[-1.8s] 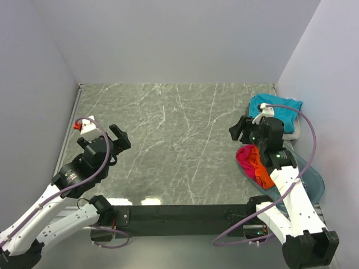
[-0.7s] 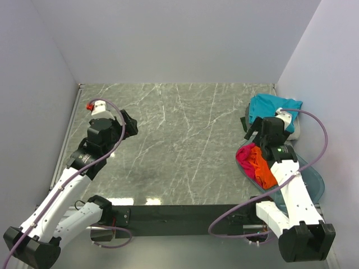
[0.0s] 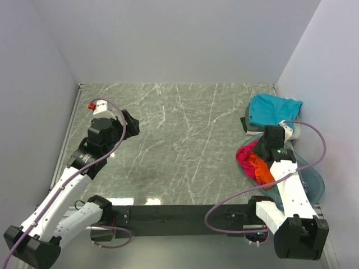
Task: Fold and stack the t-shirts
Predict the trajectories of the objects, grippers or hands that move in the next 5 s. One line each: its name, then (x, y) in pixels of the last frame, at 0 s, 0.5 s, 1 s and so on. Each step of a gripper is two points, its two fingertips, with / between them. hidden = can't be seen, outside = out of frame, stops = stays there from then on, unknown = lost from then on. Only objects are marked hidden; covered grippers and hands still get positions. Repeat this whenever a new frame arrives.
orange t-shirt: (265, 167) (264, 166) (256, 101) (221, 123) (186, 146) (168, 157) (169, 157) (169, 156) (170, 155) (162, 127) (188, 140)
robot's left gripper: (118, 126)/(137, 121) (119, 126)/(138, 121) (119, 126)/(138, 121) (113, 126)/(132, 121) (121, 141)/(139, 135) (126, 151)/(142, 144) (126, 154)/(141, 146) (132, 155)/(143, 149) (139, 152)/(139, 152) (114, 105)/(114, 105) (112, 118)/(120, 112)
robot's right gripper: (256, 149)/(263, 154) (263, 145)/(263, 145) (269, 74)/(269, 74) (187, 103)/(197, 103) (183, 157)/(193, 155) (156, 173)/(165, 169) (154, 175)/(161, 172) (165, 168)/(165, 168) (175, 162)/(175, 162) (209, 126)/(209, 126) (209, 119)/(212, 120)

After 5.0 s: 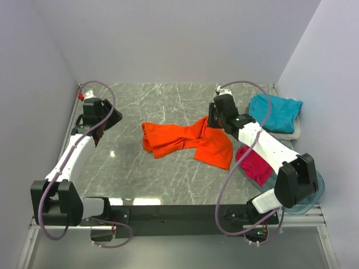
orange t-shirt: (190, 141) (190, 140) (190, 140) (189, 140) (188, 139) (187, 138) (171, 138) (155, 142) stops
robot's left gripper: (113, 120)/(121, 114) (146, 151)/(154, 148) (148, 156)/(156, 153) (154, 152)/(160, 150) (158, 148)/(158, 148) (154, 144)/(154, 144) (118, 108)/(118, 108) (106, 110)/(106, 110) (108, 117)/(108, 117) stops
robot's right gripper: (208, 121)/(212, 121) (207, 132)/(215, 132) (209, 137)/(217, 138) (206, 150)/(214, 151) (196, 157)/(203, 156) (194, 153)/(194, 153) (203, 125)/(203, 125) (215, 125)/(224, 126) (201, 165)/(209, 164) (199, 170)/(208, 169) (201, 171)/(209, 170)

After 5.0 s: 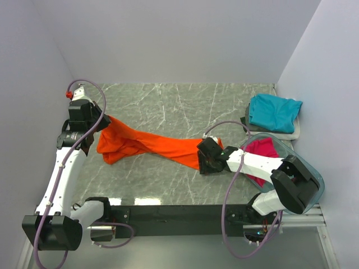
orange t-shirt: (155, 144) (155, 143) (155, 137) (159, 130) (159, 142) (161, 147) (159, 103) (156, 92) (157, 120) (157, 127) (157, 128)
robot's left gripper: (108, 117)/(108, 117) (108, 117)/(108, 117) (108, 108)/(108, 108) (97, 83)/(97, 83) (65, 91)/(65, 91) (112, 74)/(112, 74) (93, 36)/(93, 36) (110, 111)/(110, 111) (115, 143)/(115, 143) (103, 156)/(113, 150) (114, 152)/(121, 148)
robot's right gripper: (201, 171)/(209, 170) (204, 169)/(204, 169) (207, 142)/(207, 142) (228, 106)/(228, 106) (256, 101)/(256, 101) (220, 89)/(220, 89) (216, 53)/(216, 53) (209, 113)/(209, 113) (203, 147)/(203, 147) (206, 160)/(212, 158) (187, 158)/(194, 156)

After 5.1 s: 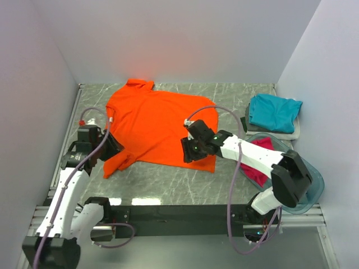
robot's left gripper: (116, 152)/(123, 148) (123, 164)/(129, 160) (120, 169)/(127, 165) (120, 169)/(126, 165) (121, 170)/(124, 168) (127, 169)/(127, 169) (147, 177)/(147, 177) (147, 184)/(154, 180) (127, 157)/(140, 147) (123, 145)/(136, 136) (122, 139)/(134, 130)
robot's right gripper: (185, 160)/(192, 158) (182, 159)/(189, 157) (186, 158)/(193, 156) (188, 158)/(195, 156) (190, 160)/(197, 158) (191, 161)/(198, 159) (192, 161)/(198, 159) (196, 161)/(203, 159) (196, 145)/(203, 145) (200, 133)/(207, 133) (204, 130)/(211, 130)

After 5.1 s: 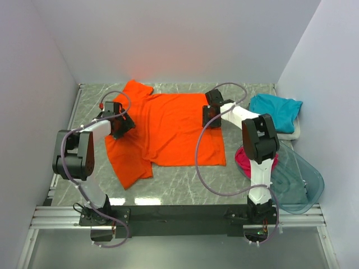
orange t-shirt: (159, 132) (160, 126) stops
robot's left gripper: (123, 136)/(134, 127) (124, 125)/(135, 118) (123, 124)/(136, 116) (121, 167)/(133, 156) (120, 176)/(130, 163) (122, 178)/(129, 167) (124, 175)/(126, 172) (122, 165)/(122, 165) (116, 161)/(116, 161) (113, 161)/(113, 161) (111, 162)/(111, 162)
robot's right gripper: (205, 127)/(212, 128) (204, 120)/(211, 121) (202, 120)/(210, 121) (208, 127)/(217, 128) (210, 134)/(218, 134) (210, 136)/(219, 136) (211, 139)/(219, 139) (214, 147)/(223, 148) (211, 155)/(220, 156) (213, 156)/(222, 157) (214, 154)/(224, 155)

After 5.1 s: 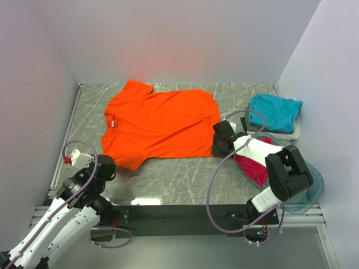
orange t-shirt: (158, 126) (158, 126) (157, 129) (159, 127) (162, 123) (161, 120) (161, 118) stops
robot's left gripper: (111, 162)/(111, 162) (112, 161)/(112, 161) (114, 161)/(114, 161) (127, 142)/(127, 142) (134, 118)/(134, 118) (135, 107)/(135, 107) (129, 104)/(129, 104) (122, 106)/(122, 106) (115, 107)/(115, 107) (117, 106)/(118, 105) (105, 118)/(118, 108)
robot's right gripper: (215, 153)/(224, 155) (218, 155)/(218, 155) (218, 164)/(218, 164) (214, 157)/(214, 157) (214, 142)/(214, 142) (214, 131)/(214, 131) (215, 130)/(215, 130) (215, 128)/(215, 128) (215, 127)/(215, 127) (214, 124)/(214, 124) (212, 125)/(224, 125)

